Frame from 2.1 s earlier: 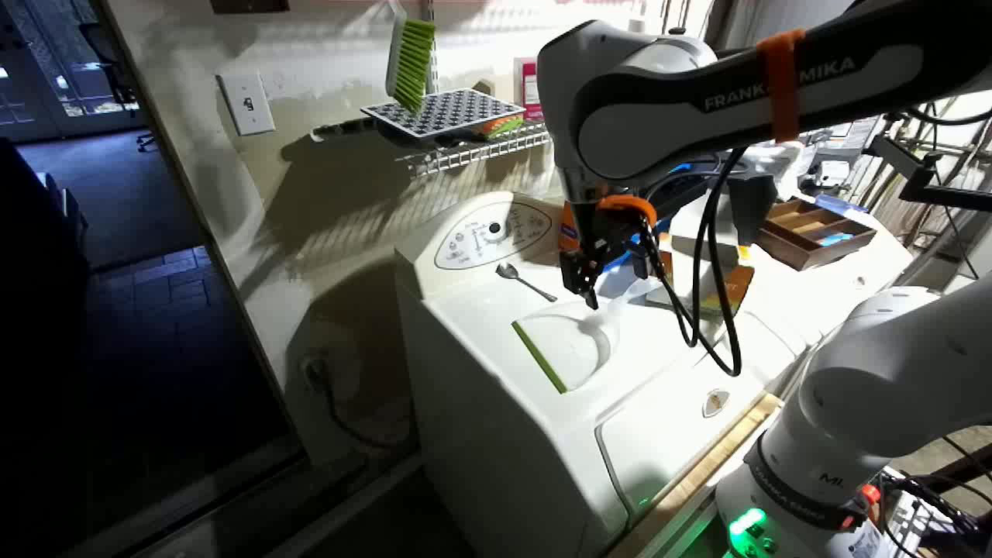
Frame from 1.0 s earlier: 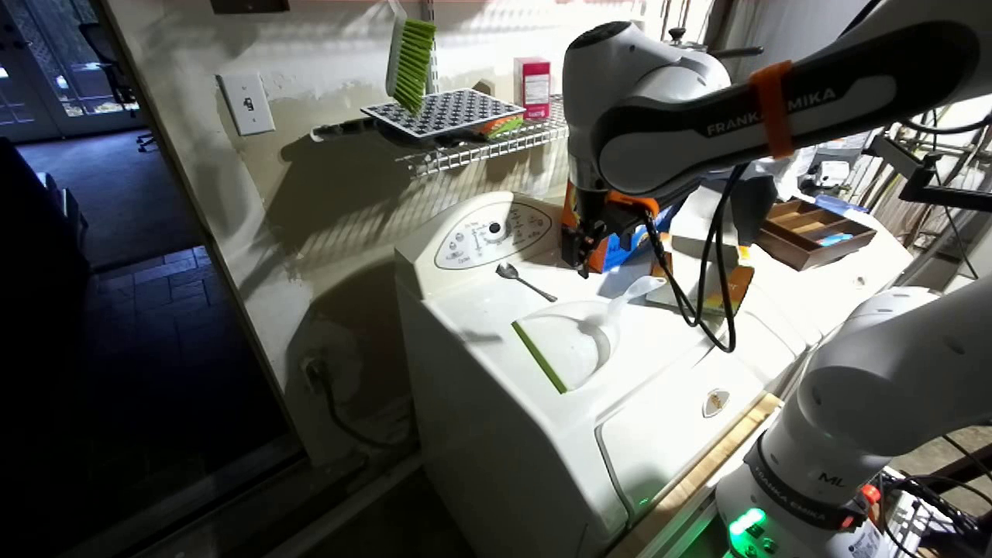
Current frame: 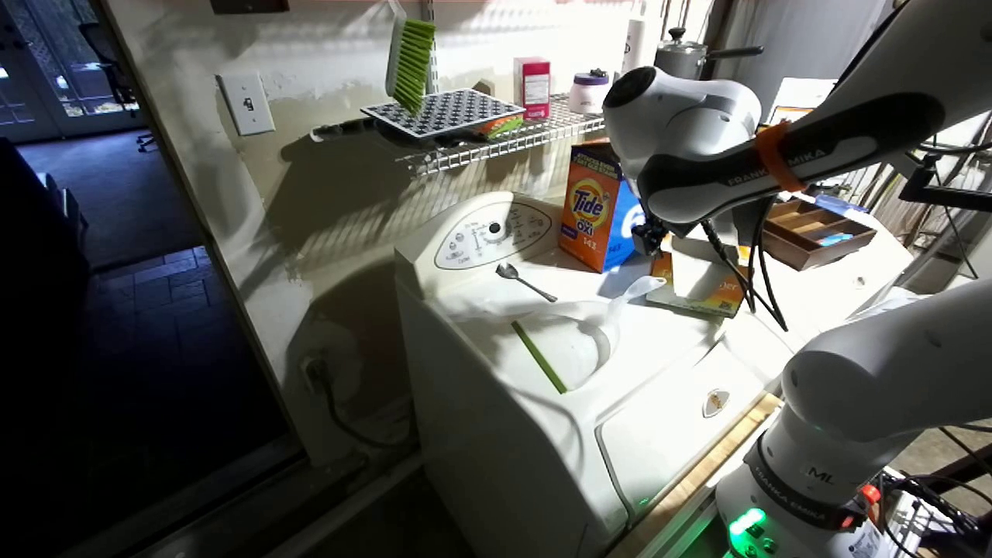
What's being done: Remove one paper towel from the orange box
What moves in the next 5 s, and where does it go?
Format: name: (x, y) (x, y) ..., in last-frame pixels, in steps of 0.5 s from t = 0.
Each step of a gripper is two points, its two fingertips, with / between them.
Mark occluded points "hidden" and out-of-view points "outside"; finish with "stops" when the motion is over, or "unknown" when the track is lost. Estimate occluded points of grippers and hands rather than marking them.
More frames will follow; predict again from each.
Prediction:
gripper: (692, 221)/(659, 253) (690, 224)/(662, 257) (690, 238)/(669, 270) (706, 246)/(689, 276) (705, 253)/(690, 282) (696, 251)/(680, 279) (687, 259)/(671, 286) (688, 263)/(673, 287) (683, 267)/(677, 277) (682, 267)/(682, 267) (692, 249)/(692, 249)

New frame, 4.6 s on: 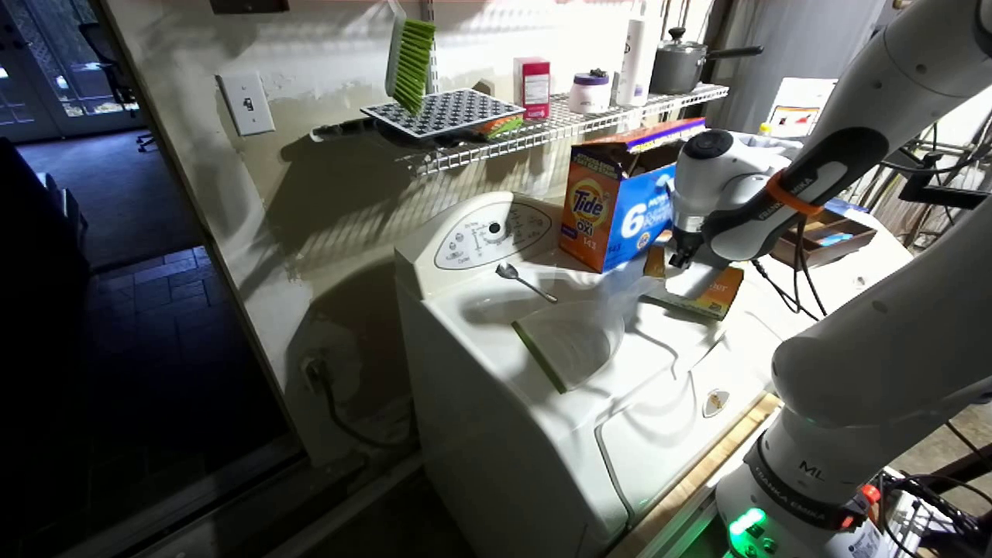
white paper towel: (690, 277) (690, 277) (690, 277) (689, 278) (684, 279) (683, 279) (682, 277) (683, 272) (685, 262) stops
gripper: (684, 266)/(684, 266) (694, 244)/(693, 244) (690, 242)/(683, 253) (682, 249)/(667, 274) (676, 256)/(659, 284) (678, 264)/(664, 287) (676, 265)/(670, 273) (677, 260)/(676, 262) (683, 240)/(682, 241) (689, 223)/(687, 224) (689, 228)/(687, 230)

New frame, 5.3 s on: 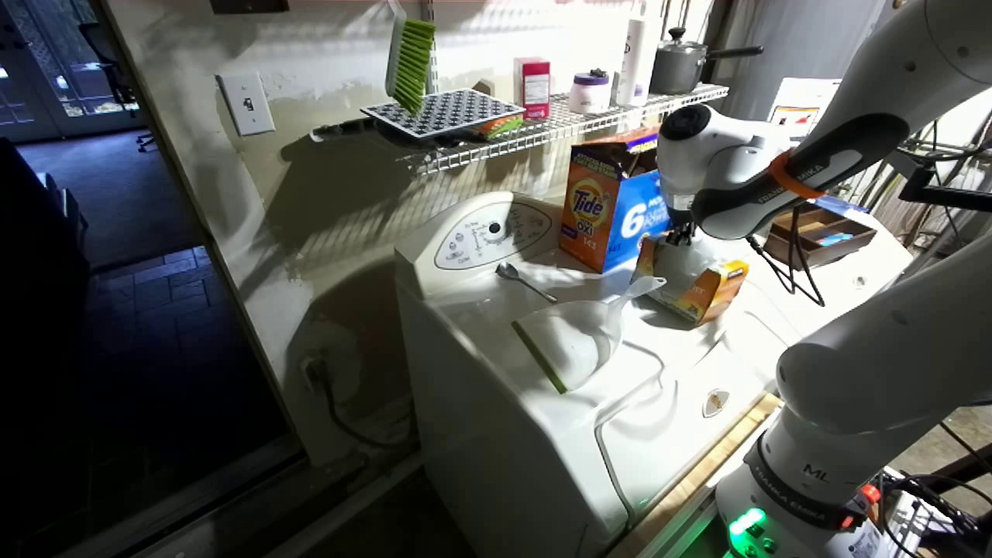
white paper towel: (682, 260) (682, 263) (682, 263) (682, 261) (682, 258) (671, 243) (659, 227) (646, 216) (626, 225) (606, 234) (598, 241)
gripper: (688, 236)/(685, 241) (687, 243)/(686, 245) (689, 241)/(686, 245) (688, 242)/(688, 242) (687, 243)/(687, 244) (687, 230)/(687, 230) (670, 207)/(670, 208) (624, 203)/(624, 204) (596, 211)/(595, 213) (587, 215)/(578, 231) (598, 212)/(581, 236)

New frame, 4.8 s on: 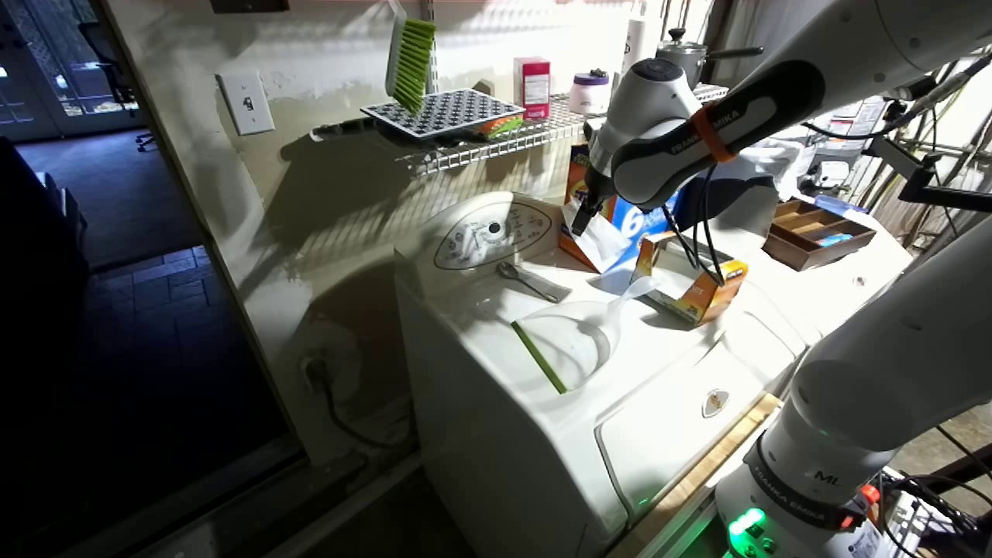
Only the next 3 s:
white paper towel: (597, 239) (599, 245) (603, 252) (614, 272) (620, 284) stops
gripper: (591, 209)/(577, 233) (603, 214)/(584, 237) (599, 212)/(580, 232) (598, 205)/(578, 225) (612, 201)/(588, 224) (627, 192)/(597, 214) (635, 185)/(603, 207)

